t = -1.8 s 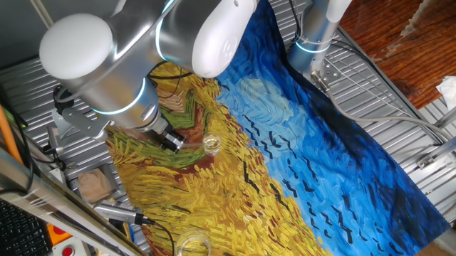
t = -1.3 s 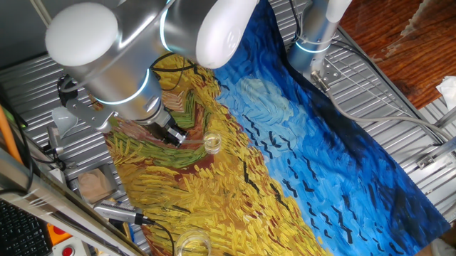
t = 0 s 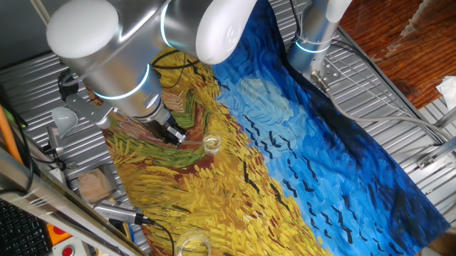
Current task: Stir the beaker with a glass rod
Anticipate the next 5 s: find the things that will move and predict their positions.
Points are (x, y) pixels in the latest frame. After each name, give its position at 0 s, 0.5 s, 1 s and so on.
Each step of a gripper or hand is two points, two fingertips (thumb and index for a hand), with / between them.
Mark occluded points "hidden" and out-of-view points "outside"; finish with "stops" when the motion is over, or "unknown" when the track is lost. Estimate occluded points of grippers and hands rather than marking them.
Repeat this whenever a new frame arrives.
human hand: outside outside outside outside outside outside (416, 53)/(414, 48) (415, 53)/(412, 48) (424, 54)/(427, 50) outside outside

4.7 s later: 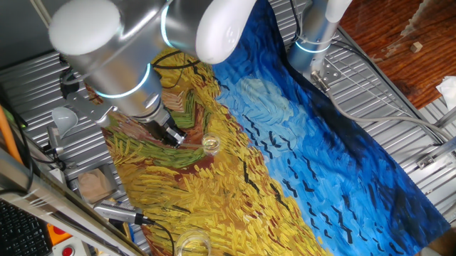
robot gripper: (178, 146)/(182, 142) (176, 149)/(180, 144) (178, 146)/(182, 142) (178, 147)/(182, 143) (178, 147)/(182, 143) (178, 147)/(182, 143) (177, 148)/(183, 141) (177, 149)/(184, 140) (177, 149)/(185, 139) (179, 145)/(186, 136) (180, 138)/(187, 129)

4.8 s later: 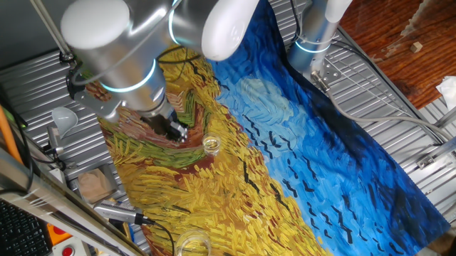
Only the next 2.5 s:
robot gripper: (180, 141)/(187, 132) (180, 133)/(187, 124) (180, 126)/(188, 117) (180, 120)/(188, 112) (180, 122)/(187, 112) (177, 112)/(185, 104)

